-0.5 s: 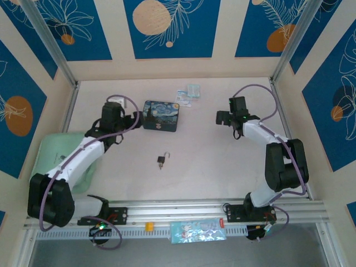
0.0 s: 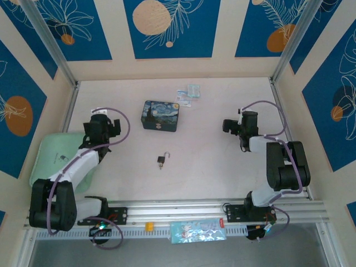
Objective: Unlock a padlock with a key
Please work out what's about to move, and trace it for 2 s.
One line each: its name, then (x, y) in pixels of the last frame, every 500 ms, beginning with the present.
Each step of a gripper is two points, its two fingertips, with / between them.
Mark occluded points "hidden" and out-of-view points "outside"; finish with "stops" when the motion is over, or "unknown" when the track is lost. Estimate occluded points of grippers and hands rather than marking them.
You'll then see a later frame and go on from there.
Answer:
left gripper: (93, 118)/(116, 118) (88, 118)/(114, 116) (84, 125)/(110, 122) (89, 127)/(116, 126) (97, 128)/(124, 130)

